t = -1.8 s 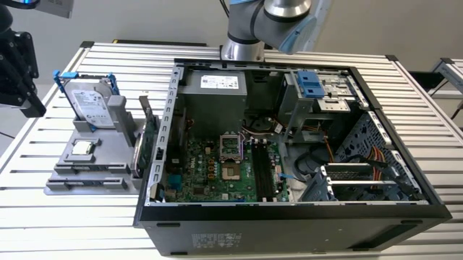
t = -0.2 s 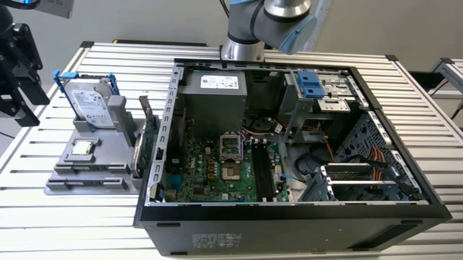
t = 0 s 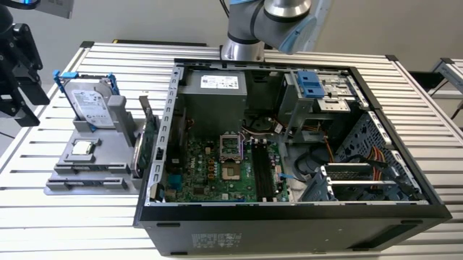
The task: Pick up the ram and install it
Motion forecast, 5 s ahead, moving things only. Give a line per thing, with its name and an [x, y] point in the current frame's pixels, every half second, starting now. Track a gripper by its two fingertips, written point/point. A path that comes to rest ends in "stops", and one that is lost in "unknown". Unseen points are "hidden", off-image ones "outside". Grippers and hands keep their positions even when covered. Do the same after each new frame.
gripper: [42, 86]/[20, 131] [42, 87]/[20, 131] [42, 87]/[20, 132] [43, 88]/[21, 133] [45, 90]/[22, 135] [46, 92]/[23, 137] [46, 94]/[24, 138] [48, 96]/[25, 140] [49, 98]/[26, 142] [50, 100]/[27, 144] [51, 102]/[28, 145]

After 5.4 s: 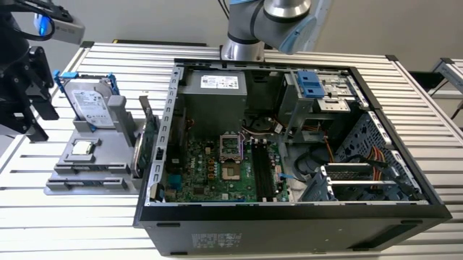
gripper: [52, 103]/[29, 146] [53, 104]/[30, 148] [54, 106]/[31, 149] [55, 107]/[33, 151] [56, 109]/[34, 152] [57, 110]/[35, 153] [58, 112]/[36, 155] [59, 114]/[37, 156] [61, 115]/[38, 158] stops

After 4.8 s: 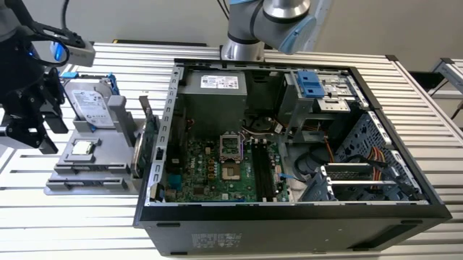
gripper: [62, 118]/[41, 160] [63, 119]/[42, 161] [64, 120]/[43, 162] [65, 121]/[44, 162] [67, 121]/[46, 162] [68, 123]/[47, 163] [69, 124]/[48, 164] [69, 125]/[49, 165] [70, 127]/[50, 166] stops

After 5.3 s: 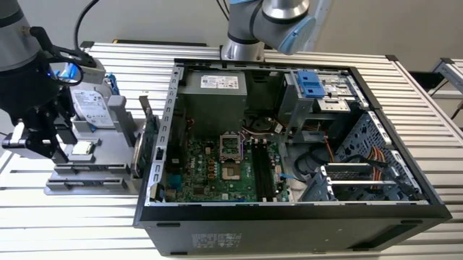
gripper: [72, 129]/[53, 169] [74, 131]/[54, 171] [74, 133]/[55, 172] [75, 134]/[56, 174] [76, 136]/[57, 175] [77, 138]/[58, 177] [78, 139]/[60, 178] [79, 141]/[61, 180] [80, 143]/[63, 182] [82, 145]/[64, 183] [83, 147]/[65, 185]

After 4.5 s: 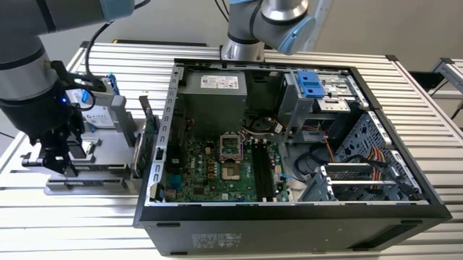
gripper: [82, 145]/[64, 183] [83, 147]/[65, 185] [83, 148]/[66, 187] [85, 150]/[69, 188] [88, 152]/[72, 190] [90, 154]/[74, 192] [91, 155]/[75, 193] [92, 156]/[75, 194] [93, 158]/[76, 195] stops

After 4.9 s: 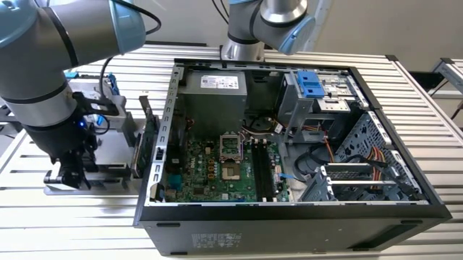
gripper: [94, 160]/[78, 197] [94, 160]/[78, 197] [95, 161]/[79, 198] [95, 162]/[80, 199] [95, 162]/[80, 199] [95, 162]/[80, 199] [95, 163]/[80, 199] [90, 184]/[90, 184] stops

